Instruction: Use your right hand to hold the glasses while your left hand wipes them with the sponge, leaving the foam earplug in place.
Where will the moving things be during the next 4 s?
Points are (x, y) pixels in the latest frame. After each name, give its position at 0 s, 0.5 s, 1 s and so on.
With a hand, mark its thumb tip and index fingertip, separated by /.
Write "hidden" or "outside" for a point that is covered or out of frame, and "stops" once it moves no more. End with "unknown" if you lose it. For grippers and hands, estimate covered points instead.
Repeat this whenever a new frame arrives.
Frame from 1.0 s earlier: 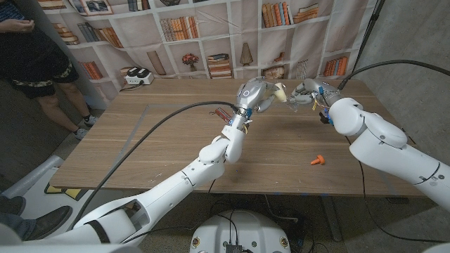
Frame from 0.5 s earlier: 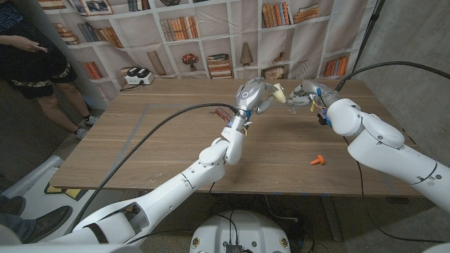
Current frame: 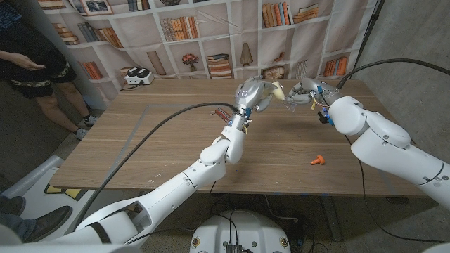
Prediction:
clear glasses: (290, 103) (290, 103) (290, 100) (290, 99) (293, 99) (295, 96) stops
right robot hand: (288, 100)/(289, 94) (288, 99)/(290, 94) (287, 97)/(289, 92) (287, 96)/(290, 91) (289, 96)/(291, 90) (291, 94)/(293, 89) (292, 94)/(295, 89) stops
human hand: (37, 65)/(45, 67) (33, 72)/(40, 75) (28, 74)/(36, 78) (26, 75)/(33, 80) (27, 76)/(33, 82) (33, 80)/(36, 86) (32, 83)/(34, 89) (26, 84)/(28, 90) (25, 84)/(26, 89)

